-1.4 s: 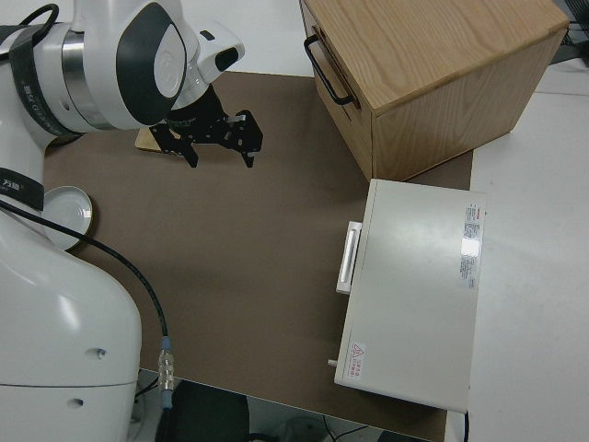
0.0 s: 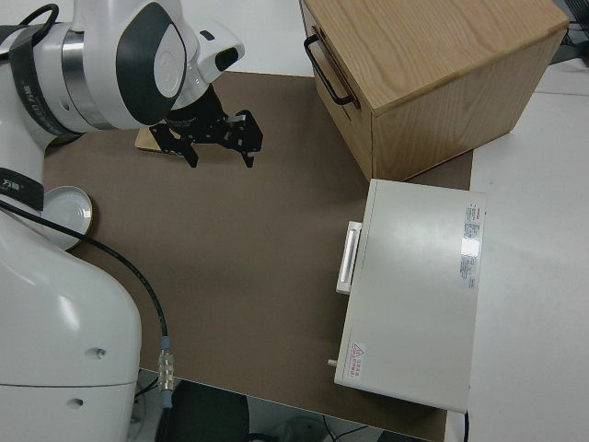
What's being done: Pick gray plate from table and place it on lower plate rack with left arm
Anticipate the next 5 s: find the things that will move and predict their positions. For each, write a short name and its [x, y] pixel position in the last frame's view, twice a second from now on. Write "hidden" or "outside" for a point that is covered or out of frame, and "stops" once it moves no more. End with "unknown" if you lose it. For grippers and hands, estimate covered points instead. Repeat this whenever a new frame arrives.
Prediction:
gray plate: [63, 218] [63, 218] [63, 218] [63, 218] [63, 218] [65, 217] [66, 216] [66, 214] [48, 205] [30, 195] [19, 190]

